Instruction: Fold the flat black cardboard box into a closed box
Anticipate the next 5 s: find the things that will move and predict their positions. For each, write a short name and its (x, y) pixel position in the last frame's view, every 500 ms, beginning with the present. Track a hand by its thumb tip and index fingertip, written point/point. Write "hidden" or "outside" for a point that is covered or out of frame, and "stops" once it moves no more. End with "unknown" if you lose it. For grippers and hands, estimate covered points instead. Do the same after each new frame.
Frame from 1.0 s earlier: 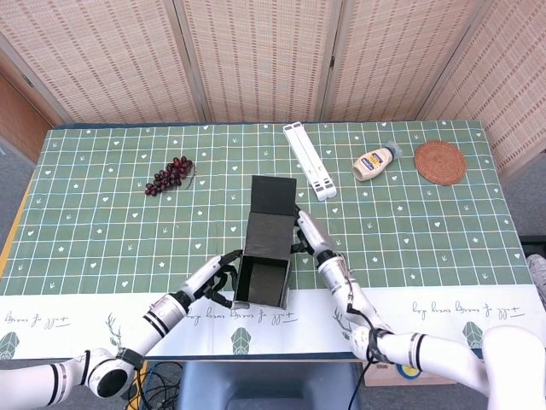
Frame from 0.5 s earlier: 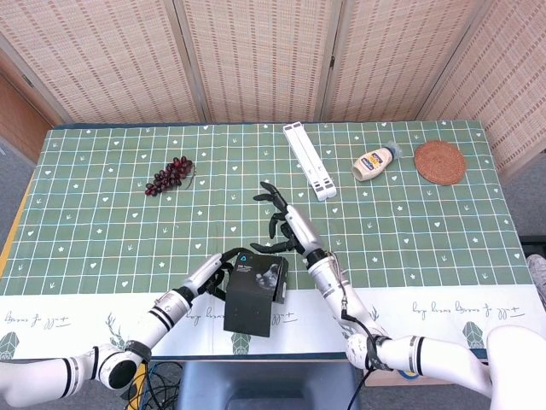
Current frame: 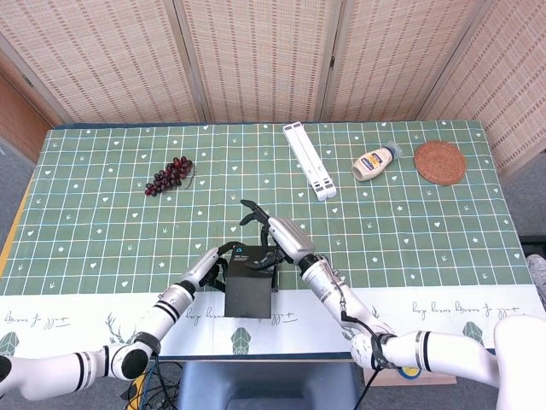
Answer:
black cardboard box: (251, 280) (247, 269) (247, 269) (246, 266) (246, 267) (245, 267) (244, 255) (244, 256) (247, 257) (250, 257) (257, 264)
left robot hand: (229, 290)/(241, 243) (224, 284)/(227, 231) (209, 283)/(213, 227) (199, 282)/(204, 225) (198, 284)/(202, 226) (197, 284)/(201, 226) (195, 284)/(200, 225) (195, 283)/(200, 225) (195, 283)/(199, 224) (194, 279)/(199, 219) (164, 272)/(167, 206)
right robot hand: (247, 265)/(241, 202) (252, 275)/(230, 218) (260, 280)/(234, 230) (261, 280)/(236, 236) (259, 282)/(234, 238) (257, 285)/(233, 240) (254, 273)/(237, 245) (254, 273)/(236, 247) (254, 273)/(241, 255) (260, 272)/(247, 252) (342, 254)/(321, 217)

